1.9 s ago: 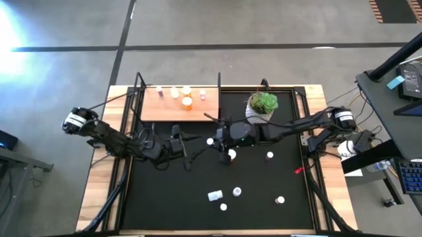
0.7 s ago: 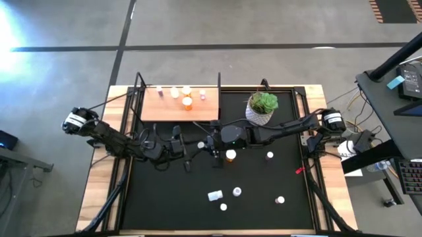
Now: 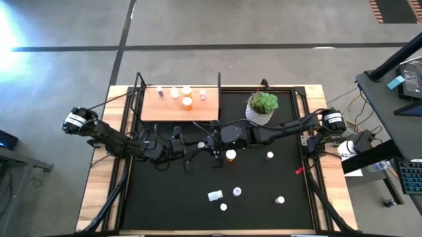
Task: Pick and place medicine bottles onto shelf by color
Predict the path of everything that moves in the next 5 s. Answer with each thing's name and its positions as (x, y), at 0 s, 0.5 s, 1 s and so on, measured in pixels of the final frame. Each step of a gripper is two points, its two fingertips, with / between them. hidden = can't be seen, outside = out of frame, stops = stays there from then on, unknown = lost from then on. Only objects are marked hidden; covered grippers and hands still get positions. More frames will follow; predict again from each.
small white-capped bottle with blue label: (201, 146) (200, 143) (198, 134) (179, 122) (161, 110) (156, 104) (159, 108) (169, 118) (174, 116) (174, 115) (170, 111)
left gripper: (203, 142)/(204, 148) (201, 139)/(203, 144) (197, 130)/(201, 135) (177, 118)/(183, 121) (158, 106)/(164, 108) (152, 101)/(159, 101) (156, 105)/(162, 105) (167, 113)/(173, 115) (172, 112)/(178, 115) (172, 111)/(178, 114) (168, 107)/(174, 110)
right gripper: (200, 144)/(200, 149) (205, 141)/(205, 151) (213, 139)/(213, 151) (217, 137)/(217, 149) stops

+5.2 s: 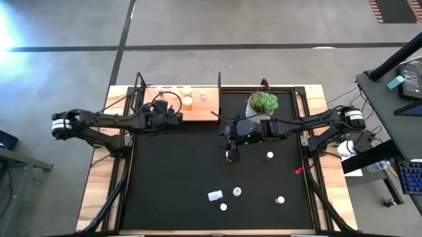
small white-capped bottle with blue label: (168, 109) (165, 106) (162, 104) (160, 102) stops
left gripper: (166, 105)/(171, 107) (162, 103)/(169, 104) (159, 101)/(166, 102) (156, 99)/(164, 100) (155, 98)/(163, 99) (155, 98)/(162, 98) (156, 97)/(162, 98) (156, 97)/(163, 98) (155, 96)/(164, 98) (155, 95)/(166, 96) (159, 97)/(171, 98)

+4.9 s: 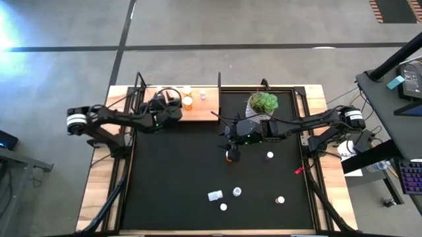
large white medicine bottle: (215, 196) (215, 196) (215, 196) (215, 196) (215, 196) (215, 196) (215, 196) (215, 196) (215, 195) (210, 185) (207, 173)
left gripper: (156, 93)/(167, 93) (175, 115)/(183, 120) (194, 137)/(198, 148) (205, 164)/(204, 177) (213, 182)/(211, 197) (216, 187)/(216, 201) (215, 189)/(217, 201) (214, 190)/(217, 201) (214, 191)/(216, 199) (207, 181)/(210, 188) (203, 171)/(206, 178)

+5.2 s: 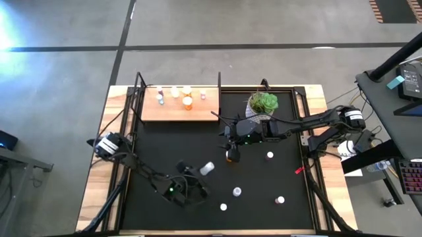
large white medicine bottle: (207, 169) (204, 164) (205, 165) (209, 168) (208, 163) (201, 154) (198, 153) (201, 156) (203, 153) (205, 150) (206, 149)
left gripper: (201, 167)/(206, 174) (199, 162)/(203, 169) (201, 163)/(205, 170) (205, 165)/(208, 172) (204, 160)/(206, 167) (197, 152)/(200, 159) (194, 151)/(197, 158) (197, 153)/(200, 160) (199, 150)/(202, 158) (201, 147)/(204, 155) (202, 146)/(205, 155)
right gripper: (218, 134)/(218, 146) (218, 134)/(218, 146) (218, 134)/(218, 146) (218, 134)/(218, 146) (216, 133)/(215, 144) (211, 130)/(209, 140) (209, 131)/(207, 142) (210, 143)/(209, 153) stops

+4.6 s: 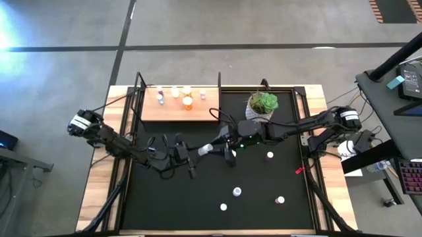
large white medicine bottle: (205, 149) (206, 149) (208, 148) (209, 149) (206, 150) (201, 148) (200, 148) (199, 146) (199, 142) (193, 131) (185, 122)
left gripper: (201, 147)/(204, 155) (202, 146)/(205, 155) (203, 145)/(207, 156) (205, 145)/(210, 156) (205, 144)/(210, 155) (201, 143)/(206, 152) (199, 143)/(203, 150) (197, 141)/(202, 148) (196, 139)/(201, 145) (189, 128)/(195, 134) (181, 119)/(188, 123)
right gripper: (208, 144)/(208, 152) (208, 144)/(208, 151) (209, 144)/(210, 151) (209, 145)/(210, 152) (204, 146)/(205, 153) (199, 145)/(200, 152) (198, 144)/(198, 152) (197, 141)/(198, 152) (201, 137)/(201, 150) (210, 131)/(210, 144) (223, 127)/(222, 139)

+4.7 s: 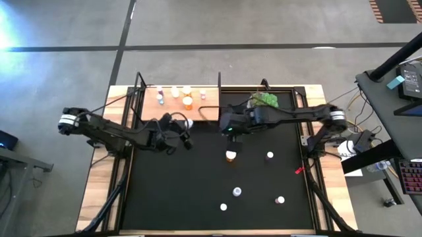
large white medicine bottle: (189, 124) (183, 120) (177, 115) (174, 111) (173, 107) stops
left gripper: (185, 122)/(191, 127) (179, 117)/(186, 121) (173, 112)/(182, 115) (170, 108)/(179, 110) (169, 105)/(178, 106) (169, 104)/(179, 105) (169, 103)/(179, 105) (169, 103)/(179, 104) (168, 102)/(180, 104) stops
right gripper: (215, 128)/(214, 141) (229, 127)/(227, 138) (243, 125)/(241, 135) (252, 124)/(249, 135) stops

